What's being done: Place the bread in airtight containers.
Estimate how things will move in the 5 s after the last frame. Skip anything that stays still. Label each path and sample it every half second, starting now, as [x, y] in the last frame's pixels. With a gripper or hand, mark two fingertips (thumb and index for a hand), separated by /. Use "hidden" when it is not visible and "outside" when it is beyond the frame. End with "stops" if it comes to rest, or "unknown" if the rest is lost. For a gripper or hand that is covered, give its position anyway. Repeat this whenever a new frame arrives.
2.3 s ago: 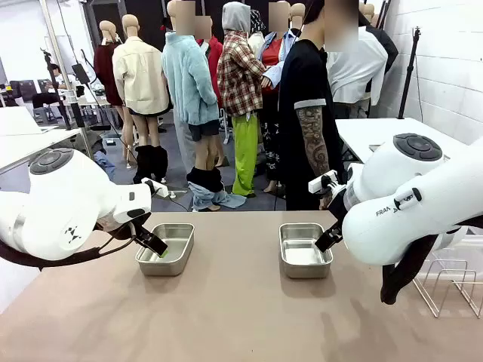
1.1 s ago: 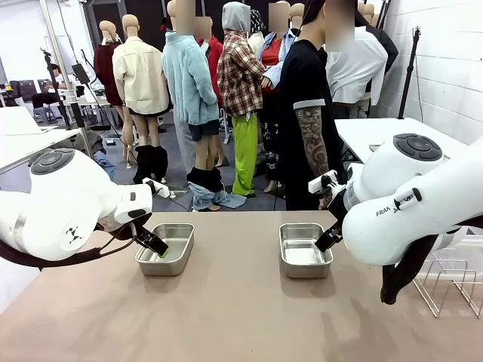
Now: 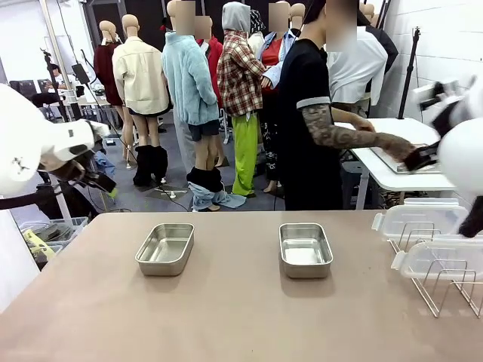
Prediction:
metal baking tray: [417, 158] [416, 157] [405, 149] [372, 144] [311, 156] [256, 167] [239, 170] [241, 170] [241, 169] [245, 168] [248, 168]
metal tongs: [415, 164] [414, 162] [404, 153] [360, 145] [280, 155] [228, 164] [216, 166] [217, 166] [216, 164] [222, 165] [225, 164]
golden croissant: hidden [401, 150] [395, 140] [371, 135] [313, 150] [260, 162] [247, 165] [248, 165] [250, 164] [252, 164] [254, 164]
golden croissant: hidden hidden [396, 136] [379, 131] [334, 146] [287, 159] [274, 163] [275, 163] [276, 162] [278, 162] [281, 162]
hand on the left: [415, 151]/[415, 161] [433, 159]/[431, 170] [415, 151]/[413, 165] [356, 142]/[353, 159] [264, 150]/[255, 167] [206, 156]/[194, 170] [193, 158]/[181, 171] [195, 158]/[182, 170] [197, 157]/[184, 170] [202, 157]/[187, 170] [205, 155]/[190, 169]
hand on the right: [373, 127]/[374, 135] outside [398, 124]/[397, 133] [391, 116]/[391, 127] [357, 129]/[360, 146] [313, 144]/[317, 163] [298, 148]/[303, 168] [300, 147]/[306, 167] [300, 147]/[306, 167] [303, 160]/[308, 167] [303, 158]/[309, 168]
robot's left gripper: [111, 196]/[85, 186] [85, 195]/[58, 187] [84, 196]/[58, 188] [84, 196]/[57, 188] [84, 196]/[57, 188] [84, 196]/[57, 188] [84, 196]/[57, 188] [84, 196]/[57, 188] [84, 196]/[57, 188] [84, 196]/[57, 188] [106, 192]/[80, 184]
robot's right gripper: [446, 158]/[408, 170] outside outside outside outside outside outside outside outside outside outside/[455, 160]

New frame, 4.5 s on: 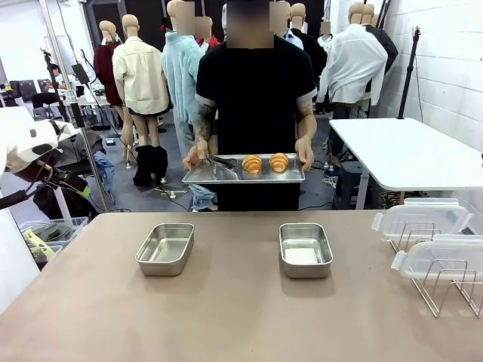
hand on the right: [303, 160]/[308, 167] [303, 158]/[309, 168] [300, 156]/[306, 168] [297, 157]/[303, 168] [293, 157]/[299, 169] [291, 157]/[297, 168] [290, 156]/[296, 167] [290, 155]/[296, 167] [291, 156]/[297, 168] stops
robot's left gripper: [84, 196]/[57, 188] [106, 192]/[80, 184] [139, 195]/[113, 193] [139, 201]/[113, 201] [154, 221]/[128, 223] [148, 239]/[121, 240] [151, 246]/[124, 247] [151, 246]/[124, 246] [151, 252]/[129, 251] [146, 252]/[136, 252] [141, 252]/[140, 252]
robot's right gripper: outside outside/[455, 160] [408, 178]/[372, 182] [407, 176]/[371, 180] [357, 207]/[327, 211] [340, 221]/[312, 224] [339, 245]/[310, 248] [340, 253]/[311, 256] [336, 252]/[313, 254] [328, 252]/[319, 253] [325, 252]/[324, 252]

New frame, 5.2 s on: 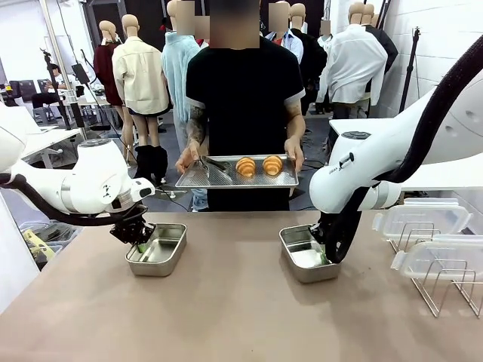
stainless steel container: [157, 250] [157, 250] [157, 250] [164, 231] [162, 206] [163, 209] stops
stainless steel container: [310, 253] [310, 253] [310, 253] [312, 233] [317, 205] stops
metal tongs: [216, 167] [216, 167] [214, 167] [214, 167] [212, 168] [214, 164] [210, 162] [202, 156] [221, 143] [233, 149] [234, 156]
hand on the left: [196, 159]/[181, 173] [196, 159]/[181, 173] [195, 159]/[179, 173] [194, 159]/[178, 173] [192, 160]/[177, 174] [201, 156]/[182, 171] [207, 155]/[194, 165] [207, 152]/[194, 161] [222, 137]/[210, 147] [232, 141]/[219, 149] [233, 146]/[220, 154]
hand on the right: [293, 158]/[299, 170] [293, 158]/[299, 170] [292, 159]/[298, 171] [291, 159]/[297, 171] [291, 160]/[297, 172] [290, 164]/[298, 167] [292, 164]/[297, 170] [294, 164]/[299, 171] [294, 166]/[300, 173] [293, 168]/[298, 174] [290, 169]/[296, 175]
robot's left gripper: [141, 252]/[140, 252] [141, 252]/[140, 252] [141, 252]/[140, 252] [146, 235]/[145, 235] [143, 208]/[142, 208] stops
robot's right gripper: [325, 252]/[324, 252] [325, 252]/[324, 252] [325, 252]/[324, 252] [327, 237]/[326, 237] [334, 208]/[333, 208] stops

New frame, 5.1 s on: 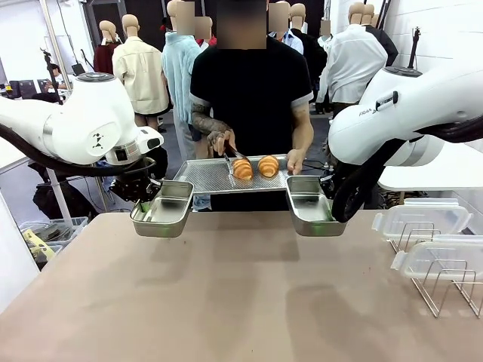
stainless steel container: [163, 210] [163, 210] [163, 210] [163, 210] [163, 210] [163, 210] [163, 210] [163, 210] [163, 210] [161, 216] [151, 238]
metal baking tray: [232, 174] [236, 173] [239, 173] [244, 172] [248, 170] [242, 164] [238, 164] [240, 165] stops
metal tongs: [234, 157] [210, 147] [181, 157] [176, 171] [192, 154] [200, 151] [200, 153] [203, 155] [207, 156] stops
golden croissant: [241, 169] [216, 160] [180, 175] [171, 207] [170, 210] [170, 210] [170, 210] [170, 210] [170, 210] [167, 216] [158, 239]
golden croissant: [268, 167] [272, 166] [275, 166] [280, 164] [283, 163] [277, 156] [272, 156] [274, 157] stops
hand on the left: [233, 147]/[220, 155] [215, 139]/[199, 146] [192, 150]/[171, 153] [189, 163]/[166, 164] [201, 150]/[184, 156] [205, 147]/[191, 156] [203, 149]/[189, 158] [206, 150]/[191, 159] [210, 150]/[195, 158] stops
hand on the right: [290, 169]/[296, 175] [294, 170]/[299, 175] [297, 170]/[303, 174] [302, 168]/[308, 173] [306, 166]/[311, 171] [299, 160]/[306, 165] [294, 159]/[301, 164] [296, 160]/[302, 165] stops
robot's left gripper: [144, 211]/[143, 211] [144, 211]/[143, 211] [144, 211]/[143, 211] [143, 211]/[143, 211] [143, 211]/[143, 211] [143, 211]/[143, 211] [143, 211]/[143, 211] [143, 211]/[143, 211] [143, 211]/[143, 211] [142, 217]/[141, 217] [131, 244]/[130, 244]

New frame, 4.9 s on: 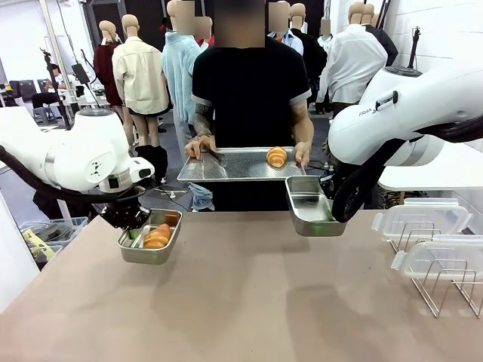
stainless steel container: [151, 237] [151, 244] [151, 252] [151, 256] stops
metal baking tray: [242, 164] [241, 165] [239, 167] [238, 168] [237, 168] [237, 168] [236, 169] [235, 170] [232, 172] [234, 172] [237, 172]
metal tongs: [208, 155] [207, 157] [206, 158] [205, 159] [205, 160] [204, 160] [204, 160] [212, 155] [231, 141] stops
golden croissant: [158, 238] [158, 245] [158, 251] [158, 256] stops
golden croissant: [276, 157] [275, 158] [274, 160] [273, 161] [273, 161] [272, 161] [272, 161] [271, 162] [268, 164] [257, 159] [247, 153]
hand on the left: [213, 151]/[198, 158] [212, 152]/[197, 160] [212, 153]/[196, 161] [211, 154]/[195, 162] [211, 154]/[195, 162] [211, 155]/[194, 163] [211, 155]/[194, 163] [216, 149]/[200, 158] [228, 134]/[216, 144] stops
hand on the right: [298, 161]/[304, 167] [297, 162]/[303, 168] [296, 164]/[301, 170] [295, 165]/[300, 171] [294, 165]/[300, 171] [294, 165]/[299, 172] [294, 166]/[299, 172] [293, 167]/[298, 173] [291, 168]/[296, 174] [294, 168]/[299, 174] [297, 168]/[303, 173]
robot's left gripper: [131, 240]/[131, 240] [133, 257]/[132, 257] [134, 260]/[131, 261] [140, 252]/[123, 253] [131, 234]/[100, 234] [95, 217]/[61, 216] [84, 213]/[50, 213] stops

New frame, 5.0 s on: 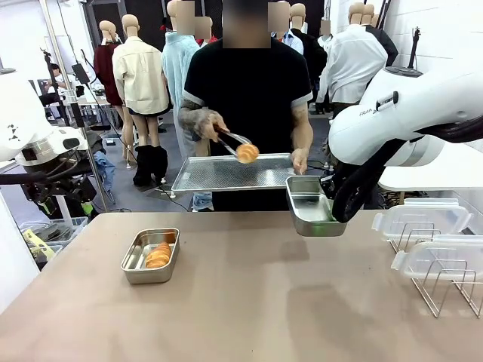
stainless steel container: [315, 206] [315, 206] [315, 206] [315, 206] [315, 206] [315, 206] [315, 206] [315, 206] [315, 206] [316, 213] [315, 230]
metal baking tray: [237, 172] [244, 170] [245, 170] [245, 170] [249, 168] [240, 166] [226, 166] [229, 169] [231, 167] [236, 167] [236, 167]
metal tongs: [232, 140] [254, 146] [285, 166] [289, 172] [237, 130] [200, 150] [195, 149] [195, 153] [205, 161] [211, 162] [211, 161]
golden croissant: [247, 153] [273, 159] [307, 190] [311, 207] [311, 207] [311, 207] [311, 207] [311, 207] [311, 207] [311, 214] [309, 230]
hand on the left: [227, 130]/[216, 140] [244, 133]/[230, 143] [273, 149]/[258, 157] [276, 151]/[262, 160] [225, 122]/[214, 137] [197, 149]/[190, 161] [196, 147]/[185, 161] [193, 150]/[186, 164] [200, 155]/[189, 164] [206, 155]/[195, 164] [208, 155]/[195, 164]
hand on the right: [297, 168]/[303, 173] [301, 165]/[308, 169] [302, 164]/[308, 168] [301, 164]/[307, 168] [304, 159]/[311, 164] [296, 161]/[303, 165] [285, 162]/[291, 168] [287, 166]/[293, 171] [288, 163]/[294, 168] [292, 164]/[298, 171] [292, 165]/[298, 171]
robot's right gripper: [333, 209]/[331, 209] [333, 209]/[331, 209] [333, 209]/[331, 209] [333, 209]/[331, 209] [333, 209]/[331, 209] [333, 209]/[331, 209] [333, 209]/[331, 209] [333, 209]/[331, 209] [333, 209]/[331, 209] [335, 217]/[334, 216] [327, 234]/[326, 234]

